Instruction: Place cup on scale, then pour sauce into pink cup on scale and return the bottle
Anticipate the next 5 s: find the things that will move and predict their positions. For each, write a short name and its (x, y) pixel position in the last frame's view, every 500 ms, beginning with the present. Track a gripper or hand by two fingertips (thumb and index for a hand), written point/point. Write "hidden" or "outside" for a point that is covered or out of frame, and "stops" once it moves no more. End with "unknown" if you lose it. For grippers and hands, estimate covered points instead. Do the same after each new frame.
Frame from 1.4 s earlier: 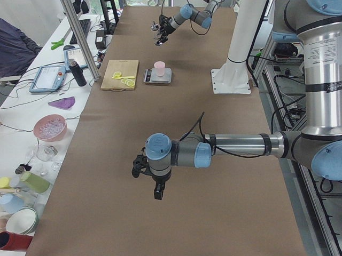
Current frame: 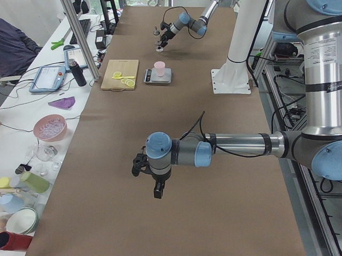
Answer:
robot's right gripper: (158, 49)/(158, 45) (158, 49)/(158, 45) (158, 49)/(158, 45) (158, 50)/(159, 46) (158, 50)/(158, 46) (158, 50)/(158, 46) (158, 51)/(158, 46) (159, 51)/(159, 44) (159, 50)/(159, 44) (163, 48)/(163, 42) (169, 40)/(169, 34)

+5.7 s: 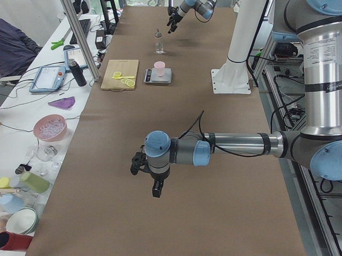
person's hand reaching for the mouse: outside outside outside outside outside (37, 54)/(40, 56) (46, 47)/(49, 48) (58, 43)/(62, 45) (66, 44)/(72, 45) (66, 45)/(71, 47) (65, 45)/(70, 47)
robot's right gripper: (168, 33)/(167, 26) (161, 20)/(160, 13) (163, 10)/(162, 5) (170, 7)/(170, 2) (172, 7)/(171, 2) stops

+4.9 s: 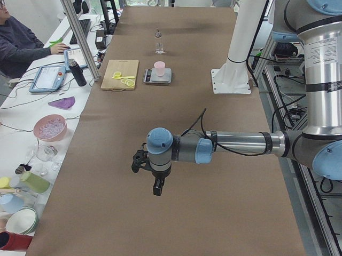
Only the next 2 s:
green-handled reacher tool: (64, 36) (56, 31) (48, 26) (39, 23) (26, 23)
person's hand holding the tool: outside outside outside (39, 37)/(44, 36) (30, 37)/(35, 34)

